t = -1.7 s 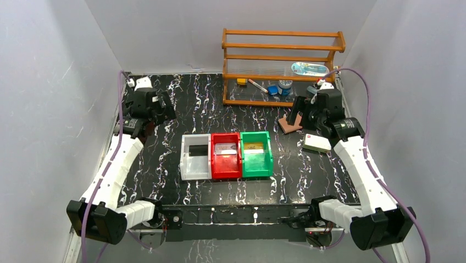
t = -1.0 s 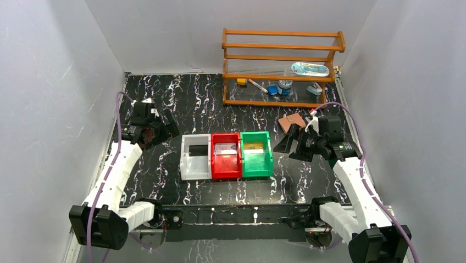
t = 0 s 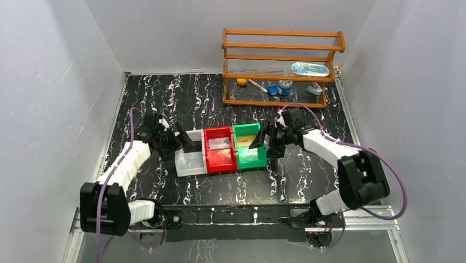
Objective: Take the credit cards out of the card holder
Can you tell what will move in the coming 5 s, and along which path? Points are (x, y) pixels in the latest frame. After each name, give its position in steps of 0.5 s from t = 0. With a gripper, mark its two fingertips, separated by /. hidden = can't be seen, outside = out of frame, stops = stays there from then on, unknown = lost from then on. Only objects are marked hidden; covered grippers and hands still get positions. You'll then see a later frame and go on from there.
brown leather card holder: hidden (291, 123) (291, 123) (291, 123) (286, 127) (279, 139) (277, 144) (271, 158) (260, 172) (256, 175) (253, 175)
white plastic bin: (190, 153) (187, 140) (186, 137) stops
red plastic bin: (220, 150) (216, 136) (215, 132) stops
green plastic bin: (250, 146) (244, 132) (242, 127) stops
robot's left gripper: (178, 155)/(195, 144) (174, 139)/(191, 128) (166, 139)/(184, 128) (164, 135)/(182, 125) (166, 135)/(184, 126) (168, 134)/(186, 126) (165, 132)/(183, 124) (169, 135)/(186, 127) (190, 143)/(205, 140) (211, 156)/(226, 157) (226, 163)/(241, 165)
robot's right gripper: (249, 147)/(263, 156) (242, 130)/(255, 138) (262, 123)/(280, 129) (286, 118)/(303, 124) (281, 127)/(295, 131) (273, 146)/(288, 149) (271, 137)/(289, 143) (266, 153)/(282, 158) (251, 168)/(267, 168) (262, 175)/(273, 178) (256, 176)/(261, 178)

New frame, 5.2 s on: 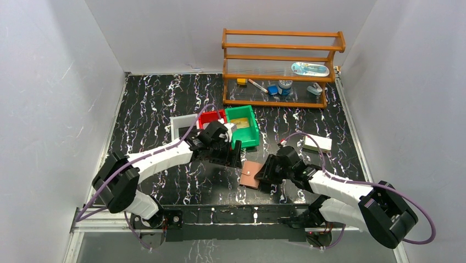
robot's left gripper: (227, 164)/(241, 167) (236, 171)/(245, 174) (240, 173)/(249, 177) (241, 174)/(248, 177) (243, 174)/(247, 176) (242, 175)/(246, 176) (240, 178)/(245, 179) (230, 175)/(244, 178) (224, 174)/(237, 176) (229, 174)/(239, 175) (226, 178)/(235, 180)

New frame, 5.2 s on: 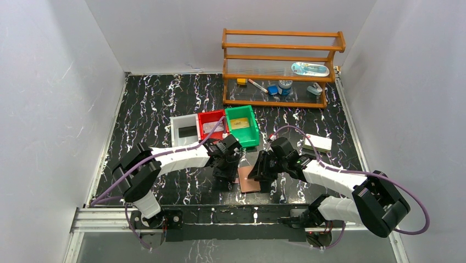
brown leather card holder: (249, 179) (248, 179) (246, 177) (244, 175) (241, 174) (236, 173) (232, 174) (233, 180) (230, 182) stops
robot's left gripper: (226, 178)/(234, 180) (234, 179)/(236, 179) (233, 174)/(234, 174) (233, 173)/(234, 173) (230, 172)/(231, 172) (219, 175)/(220, 175) (214, 180)/(215, 180) (208, 178)/(209, 178) (206, 181)/(207, 181) (207, 179)/(208, 179) (208, 177)/(209, 178)
robot's right gripper: (248, 176)/(254, 178) (248, 176)/(254, 178) (248, 173)/(257, 176) (238, 175)/(251, 177) (242, 174)/(250, 175) (246, 176)/(253, 177) (237, 170)/(248, 170) (245, 181)/(249, 182) (241, 176)/(248, 177) (232, 167)/(239, 168) (225, 175)/(231, 176)

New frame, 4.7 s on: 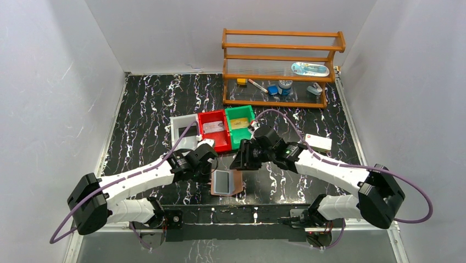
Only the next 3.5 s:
robot's left gripper: (207, 178)/(208, 178) (208, 177)/(209, 177) (207, 179)/(208, 179) (201, 174)/(215, 176) (210, 168)/(227, 169) (215, 177)/(219, 177) (213, 183)/(216, 183) (214, 183)/(216, 183)
robot's right gripper: (230, 167)/(236, 168) (226, 176)/(232, 177) (231, 181)/(236, 182) (229, 179)/(234, 180) (230, 179)/(235, 179) (229, 179)/(234, 180) stops

